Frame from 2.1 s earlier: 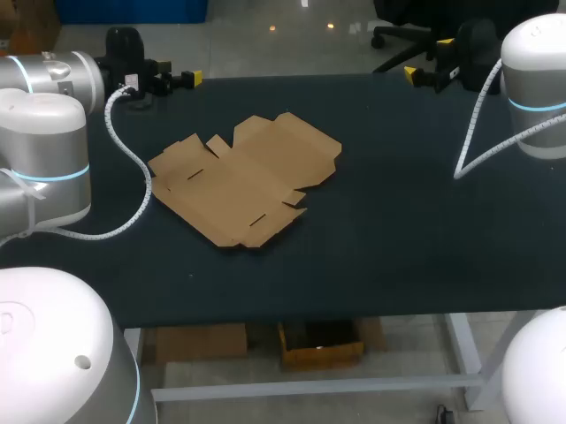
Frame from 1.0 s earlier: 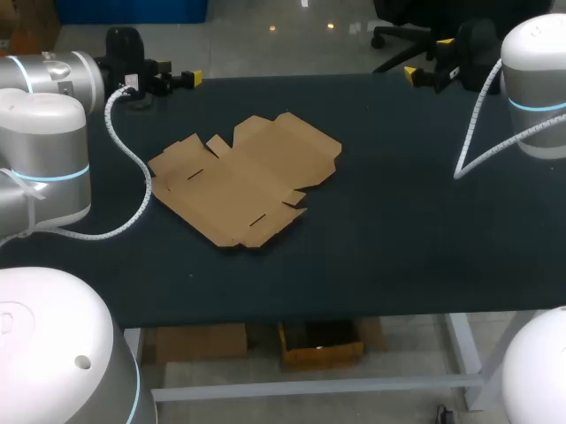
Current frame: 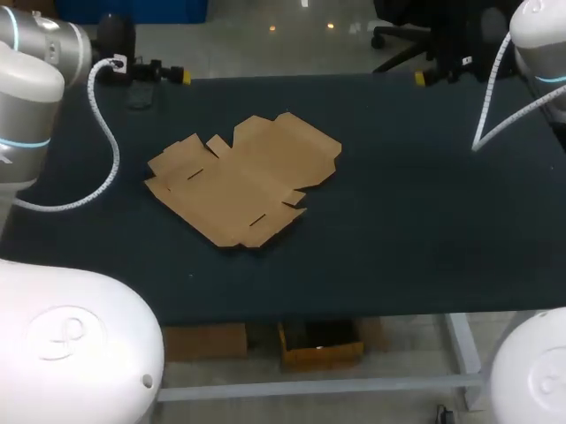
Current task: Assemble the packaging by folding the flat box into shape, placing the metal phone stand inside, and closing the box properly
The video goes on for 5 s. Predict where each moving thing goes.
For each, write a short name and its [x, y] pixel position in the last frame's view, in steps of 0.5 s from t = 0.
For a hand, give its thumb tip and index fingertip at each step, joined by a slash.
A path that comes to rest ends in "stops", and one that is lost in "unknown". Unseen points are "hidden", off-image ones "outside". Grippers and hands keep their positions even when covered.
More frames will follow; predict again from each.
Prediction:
robot's left gripper: [168, 75] [160, 88] [159, 87] [161, 97] [155, 111] [155, 129] [155, 126] [154, 138] [160, 146] [165, 154] [170, 154]
robot's right gripper: [439, 73] [441, 89] [442, 87] [442, 99] [436, 119] [434, 128] [429, 127] [420, 130] [415, 134] stops

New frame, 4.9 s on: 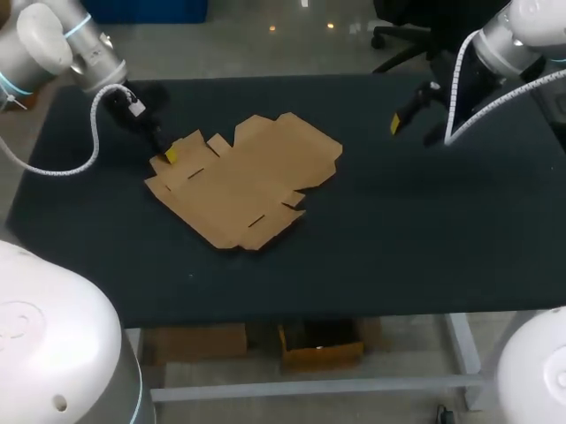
flat brown cardboard box: [245, 180] [257, 174] [270, 170] [277, 172] [278, 173] [278, 173] [278, 173] [281, 177] [292, 181] [298, 184] [298, 185]
robot's left gripper: [170, 154] [178, 156] [192, 160] [199, 170] [186, 155] [188, 153] [199, 156] [201, 161] [213, 173] [211, 178] [201, 178]
robot's right gripper: [415, 134] [415, 135] [413, 134] [413, 133] [412, 134] [409, 134] [410, 137] [421, 147] [425, 154] stops

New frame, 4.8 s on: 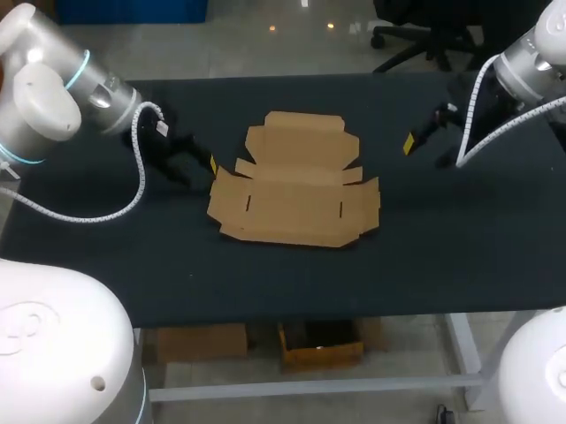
flat brown cardboard box: [298, 185] [298, 185] [298, 185] [298, 189] [301, 197] [304, 203] stops
robot's left gripper: [198, 172] [208, 184] [217, 191] [216, 199] [219, 207] [222, 217] [222, 222] [220, 219] [198, 189] [173, 152] [174, 142]
robot's right gripper: [428, 156] [432, 161] [436, 167] [435, 168] [438, 170] [442, 174] [442, 175] [440, 174] [437, 167] [430, 157] [418, 156]

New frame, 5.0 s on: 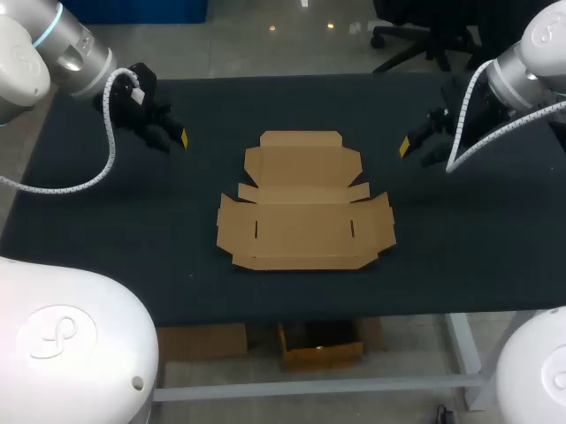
robot's left gripper: [174, 142] [183, 148] [184, 148] [194, 158] [204, 171] [212, 175] [214, 173] [220, 182] [226, 183] [228, 187] [229, 190]
robot's right gripper: [418, 156] [415, 160] [415, 160] [407, 169] [399, 172] [394, 177] [392, 178] [385, 181] [380, 187] [374, 189] [372, 191]

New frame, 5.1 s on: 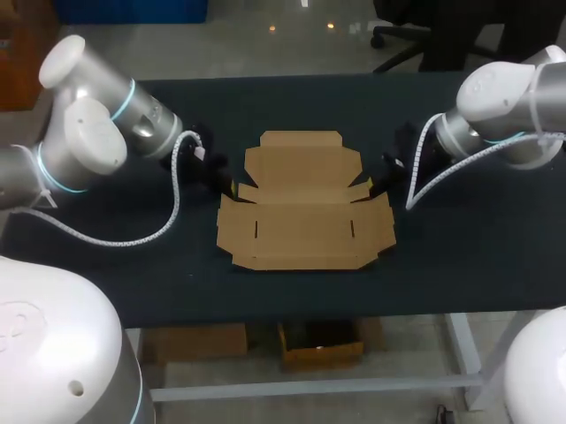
human hand: outside outside outside outside outside [406, 4]/[415, 9] [302, 16]/[310, 23] [197, 29]/[205, 37] [13, 77]/[22, 86] [1, 99]/[4, 107] outside
robot's left gripper: [231, 190] [235, 191] [239, 188] [245, 186] [249, 184] [252, 187] [254, 189] [256, 190] [261, 192] [262, 195] [261, 190]
robot's right gripper: [372, 191] [369, 190] [366, 189] [365, 189] [360, 187] [355, 185] [351, 186] [348, 188] [344, 188] [343, 191] [348, 184]

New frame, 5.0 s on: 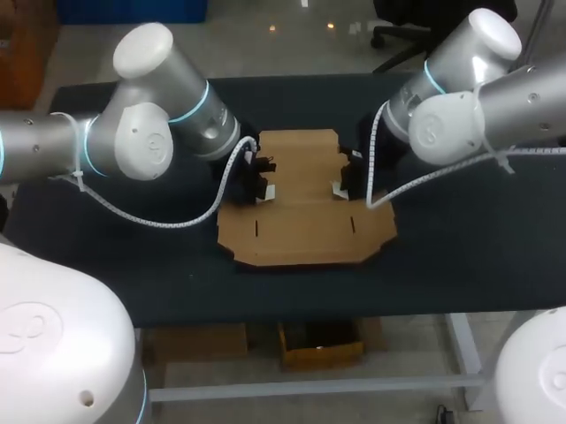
robot's left gripper: [261, 190] [247, 183] [232, 177] [218, 184] [209, 204] [198, 231] [196, 250] [195, 252] [195, 251] [204, 259] [205, 261]
robot's right gripper: [348, 184] [365, 184] [381, 177] [398, 182] [415, 199] [426, 222] [439, 250] [441, 253] [441, 253] [427, 254] [410, 252]

